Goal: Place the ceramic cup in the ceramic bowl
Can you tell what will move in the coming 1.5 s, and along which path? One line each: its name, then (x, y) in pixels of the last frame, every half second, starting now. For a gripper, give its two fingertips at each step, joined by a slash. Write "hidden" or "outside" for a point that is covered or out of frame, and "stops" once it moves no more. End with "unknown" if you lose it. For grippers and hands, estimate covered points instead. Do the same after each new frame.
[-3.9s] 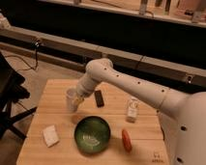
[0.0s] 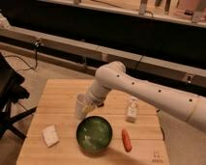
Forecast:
white ceramic cup: (82, 107) (86, 111) (91, 115) (94, 118)
robot's right gripper: (85, 108)/(85, 107) (90, 113)/(89, 111) (95, 121)/(95, 114) (98, 131)/(98, 111)

